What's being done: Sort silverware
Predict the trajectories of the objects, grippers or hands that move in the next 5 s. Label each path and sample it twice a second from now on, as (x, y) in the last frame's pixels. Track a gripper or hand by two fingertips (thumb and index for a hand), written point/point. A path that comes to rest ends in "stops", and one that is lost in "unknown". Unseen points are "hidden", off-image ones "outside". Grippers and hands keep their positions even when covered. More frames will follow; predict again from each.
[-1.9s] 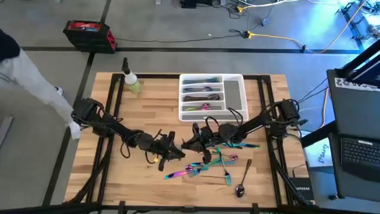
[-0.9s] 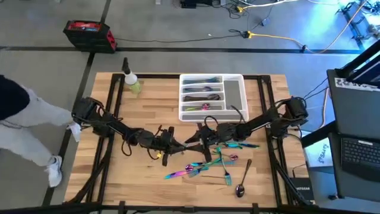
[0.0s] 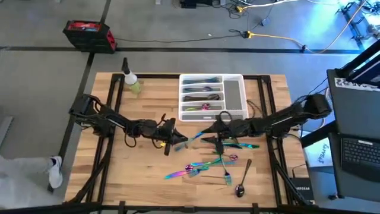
iridescent teal spoon: (186, 142) (186, 142) (186, 142) (186, 142) (186, 141) (186, 140) (189, 136) (190, 126) (190, 120) (186, 121) (184, 121)
left gripper: (188, 139)/(188, 140) (188, 139)/(188, 140) (188, 139)/(188, 140) (188, 139)/(188, 140) (188, 138)/(188, 140) (189, 136)/(188, 140) (190, 134)/(188, 141) (189, 129)/(189, 138) (190, 125)/(189, 135) (190, 125)/(190, 134) (190, 128)/(190, 132)
right gripper: (201, 131)/(200, 139) (186, 137)/(186, 145) (182, 140)/(182, 145) (181, 142)/(182, 144) (183, 141)/(183, 143) (185, 139)/(185, 141) (187, 135)/(188, 137) (189, 128)/(190, 129) (190, 123)/(190, 125) (186, 123)/(186, 125) (184, 123)/(184, 124)

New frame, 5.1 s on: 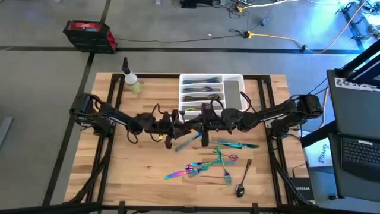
iridescent teal spoon: (184, 121) (184, 120) (185, 119) (195, 99) (195, 65) (199, 76) (201, 82) (202, 82) (201, 86) stops
left gripper: (191, 128)/(191, 131) (191, 128)/(191, 130) (192, 127)/(192, 129) (195, 108)/(195, 109) (190, 73)/(189, 75) (193, 79)/(192, 80) (194, 82)/(193, 83) (194, 82)/(194, 84) (195, 80)/(193, 86) (194, 84)/(191, 92) (189, 99)/(186, 107)
right gripper: (183, 122)/(183, 124) (184, 119)/(184, 124) (185, 115)/(185, 124) (215, 89)/(211, 100) (224, 87)/(221, 95) (229, 87)/(227, 95) (232, 87)/(229, 95) (232, 88)/(229, 95) (232, 88)/(229, 96) (218, 93)/(216, 102) (208, 109)/(207, 119)

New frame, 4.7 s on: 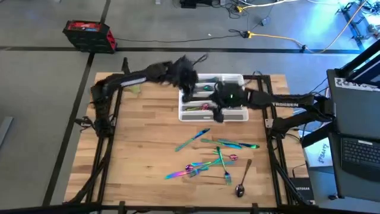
iridescent fork: (203, 168) (203, 168) (203, 168) (203, 168) (203, 168) (203, 168) (202, 168) (203, 169) (203, 167) (202, 166) (203, 158)
left gripper: (194, 87)/(190, 95) (185, 108)/(183, 115) (177, 129)/(175, 136) (169, 150)/(168, 156) (167, 148)/(166, 154) (165, 146)/(164, 152) (166, 143)/(165, 150) (166, 143)/(166, 150) (166, 143)/(166, 149) stops
right gripper: (209, 96)/(207, 106) (208, 117)/(206, 127) (207, 139)/(205, 149) (205, 160)/(204, 171) (207, 161)/(206, 171) (208, 162)/(208, 172) (201, 163)/(202, 171) (204, 166)/(204, 170) (203, 165)/(204, 168) (203, 165)/(204, 167) (201, 157)/(201, 159)

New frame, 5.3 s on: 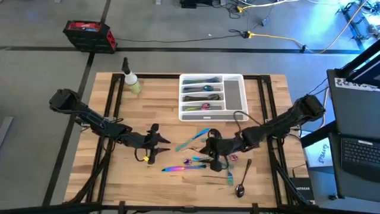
iridescent fork: (203, 152) (195, 134) (192, 128) (192, 128) (192, 128) (191, 127) (192, 126) (195, 122) (197, 110) (199, 96) (201, 81)
left gripper: (171, 143)/(170, 149) (179, 137)/(179, 144) (191, 134)/(191, 141) (199, 134)/(199, 141) (199, 134)/(199, 139) (199, 134)/(199, 137) (200, 132)/(200, 134) (201, 128)/(200, 129) (199, 114)/(198, 115) (196, 97)/(196, 99) (194, 81)/(193, 83)
right gripper: (199, 151)/(199, 153) (192, 132)/(192, 134) (189, 127)/(189, 128) (189, 126)/(189, 129) (189, 126)/(189, 129) (188, 126)/(189, 129) (192, 128)/(193, 132) (202, 133)/(202, 136) (208, 124)/(208, 128) (213, 113)/(212, 117) (218, 101)/(216, 106)

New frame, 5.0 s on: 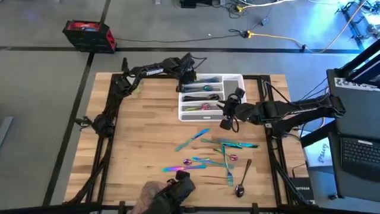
left gripper: (194, 81)/(193, 83) (194, 81)/(194, 83) (195, 80)/(193, 83) (199, 79)/(197, 84) (206, 80)/(205, 83) (206, 80)/(205, 83) (204, 80)/(203, 83) (202, 80)/(202, 83) (201, 80)/(200, 83) stops
human hand: (171, 194)/(169, 184) (172, 195)/(170, 185) (173, 196)/(172, 186) (179, 197)/(180, 186) (188, 198)/(192, 186) (189, 198)/(192, 187) (187, 198)/(189, 187) (185, 198)/(186, 188) stops

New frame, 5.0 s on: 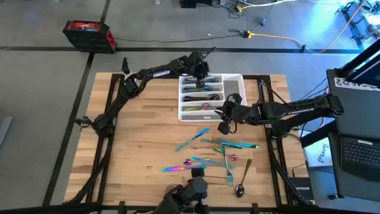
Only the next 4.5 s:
left gripper: (201, 77)/(201, 80) (201, 80)/(200, 82) (200, 80)/(200, 82) (198, 80)/(197, 82) (193, 80)/(192, 83) (190, 79)/(189, 81) (193, 76)/(193, 79) (197, 77)/(197, 79) (197, 80)/(196, 82) (196, 80)/(195, 83)

